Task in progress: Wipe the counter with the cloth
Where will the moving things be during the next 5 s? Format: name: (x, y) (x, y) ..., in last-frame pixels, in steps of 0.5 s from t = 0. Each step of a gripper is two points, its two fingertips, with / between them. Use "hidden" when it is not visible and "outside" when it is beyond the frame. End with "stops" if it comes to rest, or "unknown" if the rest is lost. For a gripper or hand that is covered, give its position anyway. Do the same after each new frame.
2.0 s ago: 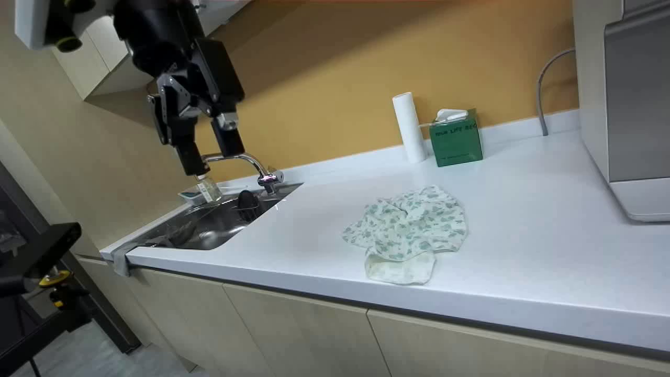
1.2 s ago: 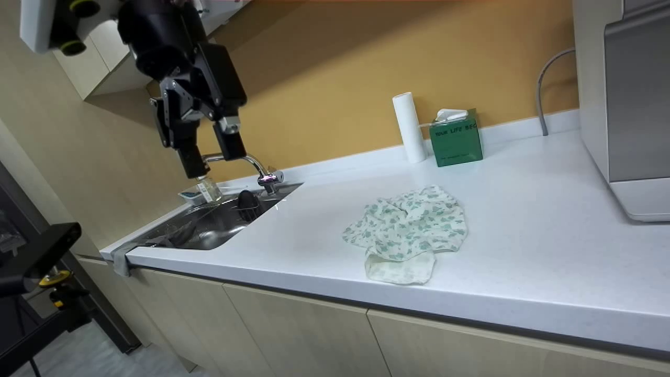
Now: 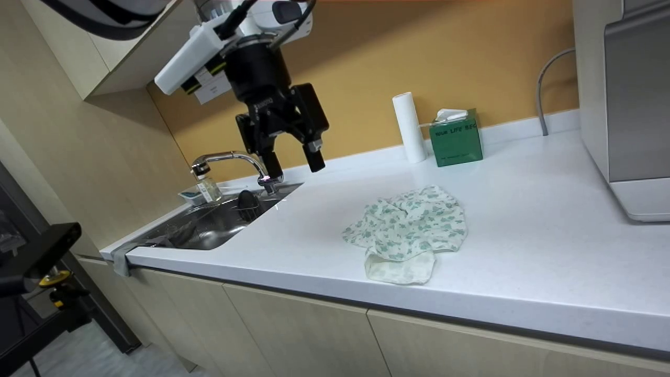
green and white patterned cloth: (406, 234) (406, 234) (406, 234) (406, 234) (406, 234) (405, 235) (384, 242) (339, 263) (362, 264) (461, 277) (500, 278)
gripper: (318, 169)/(279, 176) (358, 156)/(322, 158) (411, 182)/(373, 183) (421, 196)/(385, 196) (428, 209)/(398, 208) (419, 220)/(406, 218) (387, 229)/(386, 228) (340, 246)/(340, 246) (367, 246)/(366, 246) (473, 250)/(472, 249) (517, 254)/(516, 253)

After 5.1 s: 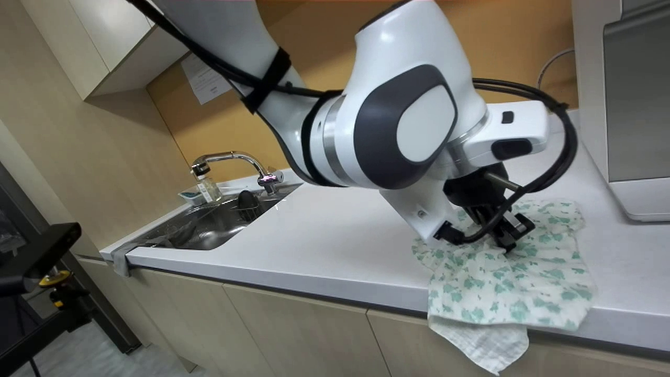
green and white patterned cloth: (502, 278) (433, 226) (375, 214) (354, 228) (380, 260) (437, 261) (429, 243) (417, 225) (405, 206) (400, 235) (414, 252)
gripper: (510, 248)/(509, 247) (438, 211)/(437, 211) (380, 205)/(379, 205) (362, 218)/(362, 218) (391, 239)/(390, 239) (450, 238)/(449, 238) (473, 203)/(472, 202) (448, 186)/(447, 186) (408, 196)/(408, 196) (409, 217)/(409, 217) (432, 226)/(427, 225)

